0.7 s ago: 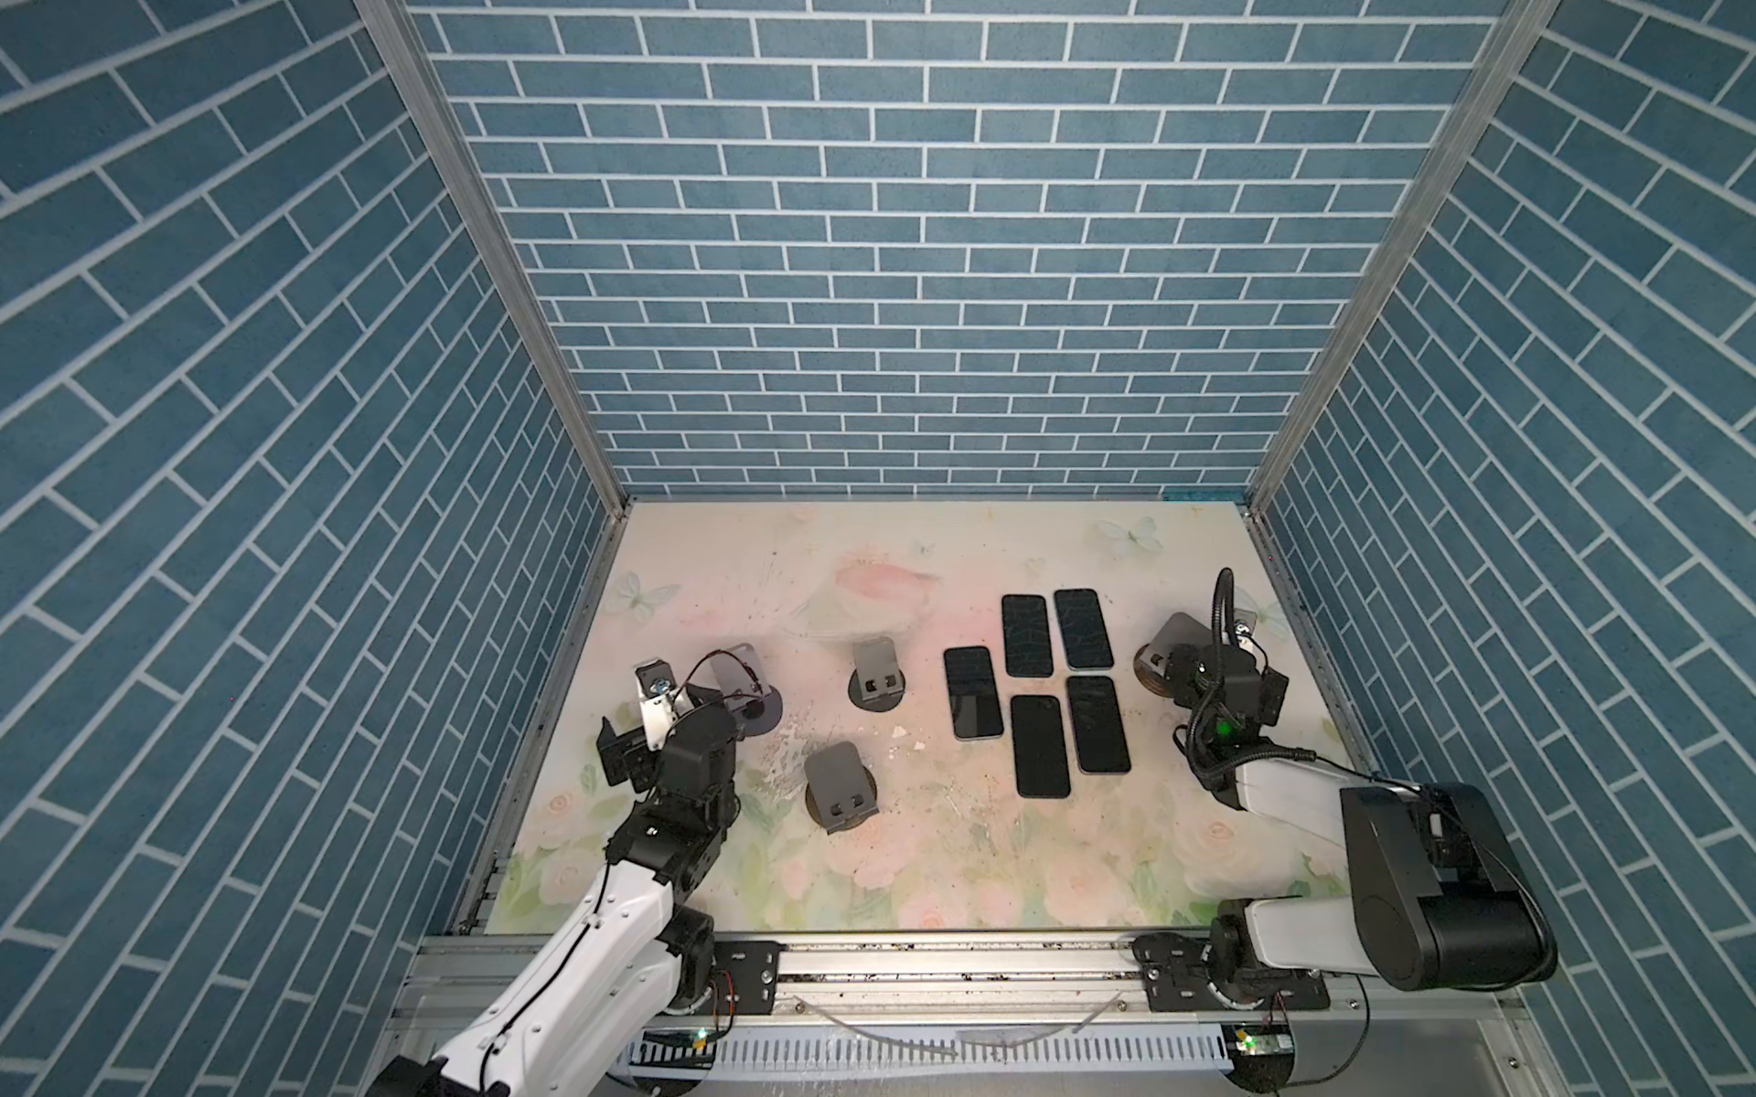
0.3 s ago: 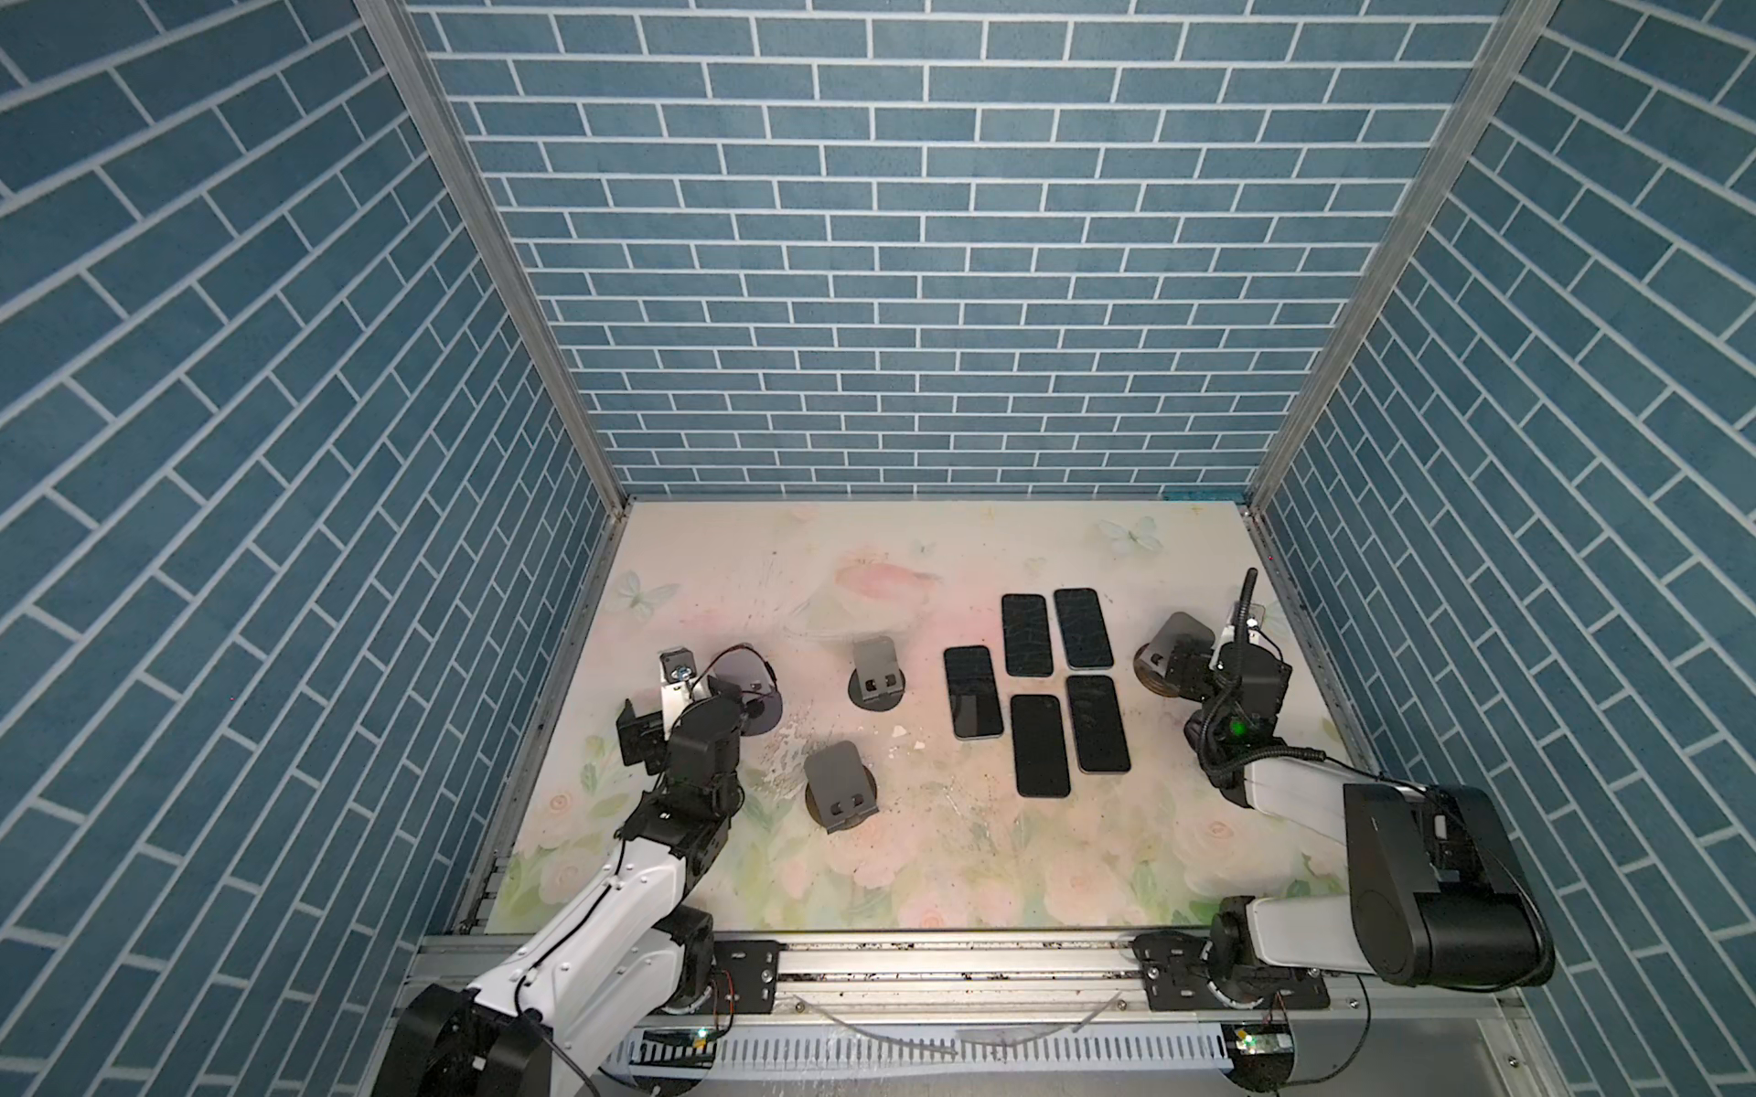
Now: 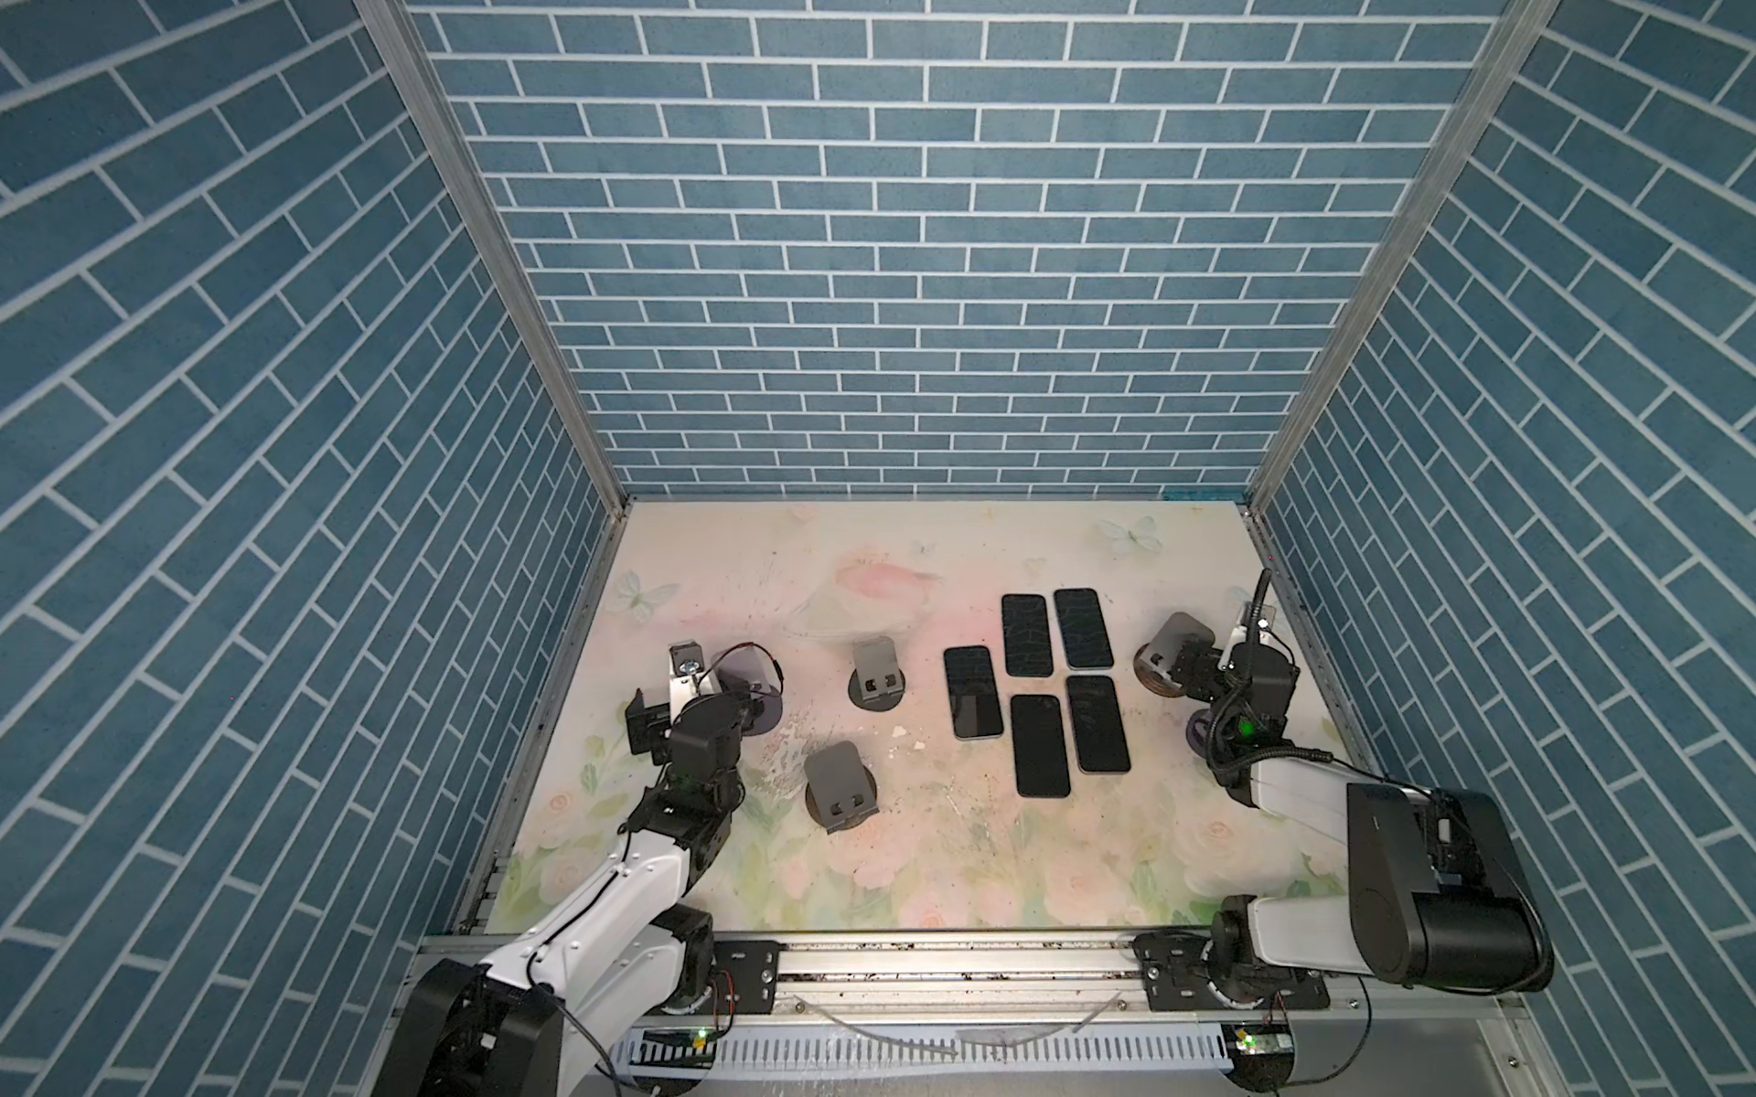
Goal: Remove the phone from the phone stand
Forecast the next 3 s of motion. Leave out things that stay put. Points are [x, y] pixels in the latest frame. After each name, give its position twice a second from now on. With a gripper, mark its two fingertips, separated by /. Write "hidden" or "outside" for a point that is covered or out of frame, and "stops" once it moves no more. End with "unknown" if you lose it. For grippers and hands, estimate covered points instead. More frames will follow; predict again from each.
robot's left gripper: [642, 692]/[719, 674] [651, 685]/[726, 672] [670, 659]/[742, 652] [661, 643]/[731, 634] [664, 647]/[734, 638] [692, 642]/[760, 645] [681, 645]/[750, 644]
robot's right gripper: [1194, 639]/[1262, 657] [1186, 631]/[1252, 646] stops

